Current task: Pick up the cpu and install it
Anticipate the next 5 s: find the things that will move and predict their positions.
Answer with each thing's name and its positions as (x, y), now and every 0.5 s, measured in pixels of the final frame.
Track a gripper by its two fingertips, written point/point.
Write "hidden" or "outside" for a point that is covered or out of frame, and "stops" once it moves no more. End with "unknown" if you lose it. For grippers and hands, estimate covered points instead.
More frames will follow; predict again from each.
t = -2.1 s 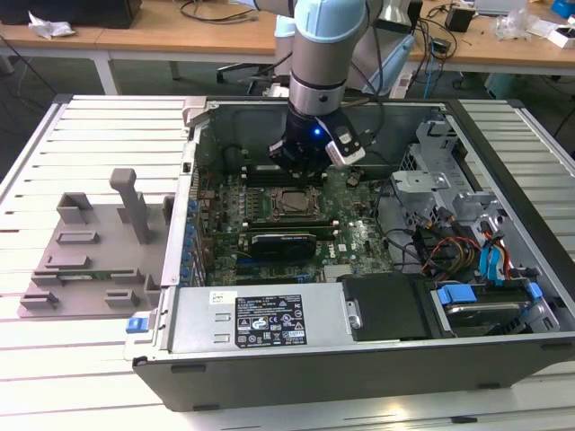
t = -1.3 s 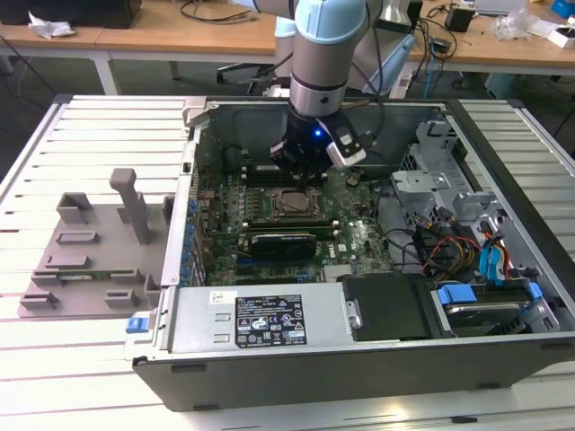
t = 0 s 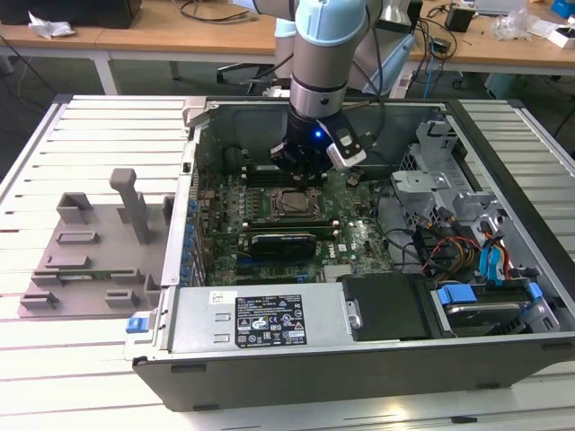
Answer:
gripper: (302, 188)/(301, 188) (302, 185)/(302, 185) (303, 187)/(302, 187) (303, 194)/(303, 194) (304, 201)/(304, 201) (305, 192)/(305, 192) (306, 188)/(306, 188) (306, 185)/(306, 185) (307, 181)/(307, 181) stops

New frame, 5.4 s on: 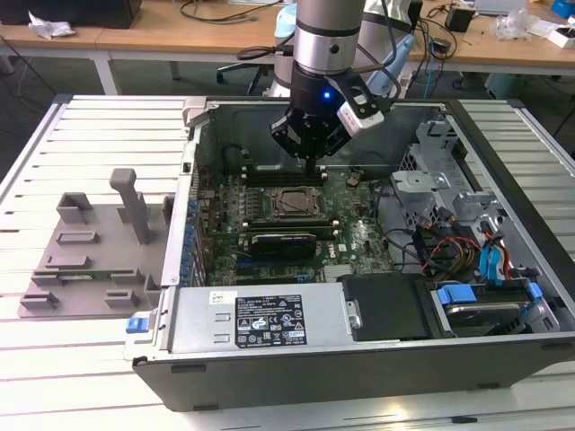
gripper: (308, 176)/(307, 176) (308, 176)/(307, 176) (308, 178)/(308, 178) (309, 184)/(309, 184) (311, 192)/(310, 192) (312, 203)/(312, 203) (311, 199)/(311, 199) (310, 190)/(309, 190) (308, 192)/(308, 192) (307, 196)/(307, 196) (302, 207)/(302, 207)

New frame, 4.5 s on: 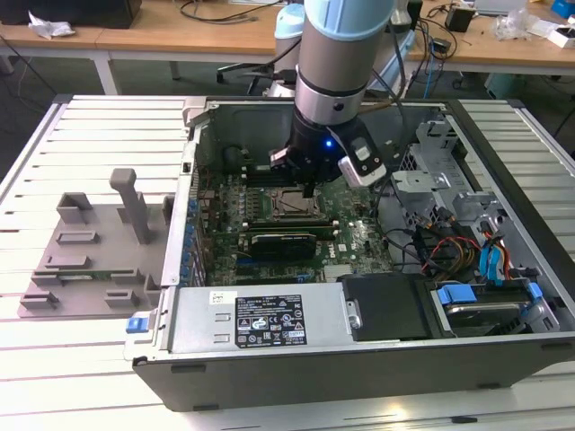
gripper: (307, 196)/(307, 196) (302, 207)/(302, 207) (295, 213)/(295, 213) (289, 219)/(288, 219) (279, 222)/(278, 222) (271, 221)/(271, 221) stops

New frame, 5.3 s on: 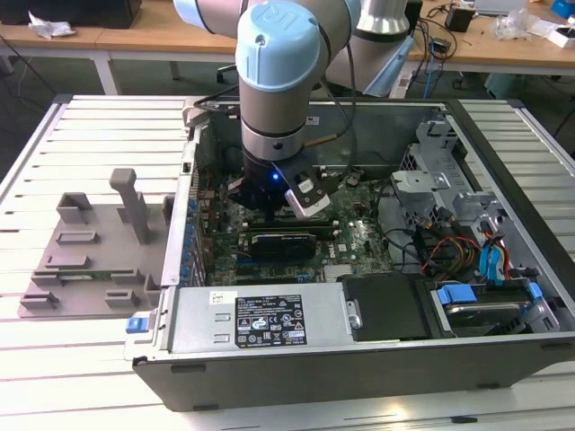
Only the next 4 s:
gripper: (270, 218)/(270, 218) (271, 215)/(271, 215) (277, 215)/(276, 215) (287, 215)/(286, 215) (297, 213)/(296, 213) (299, 208)/(299, 209) (299, 204)/(299, 204) (300, 195)/(300, 195) (301, 190)/(300, 190)

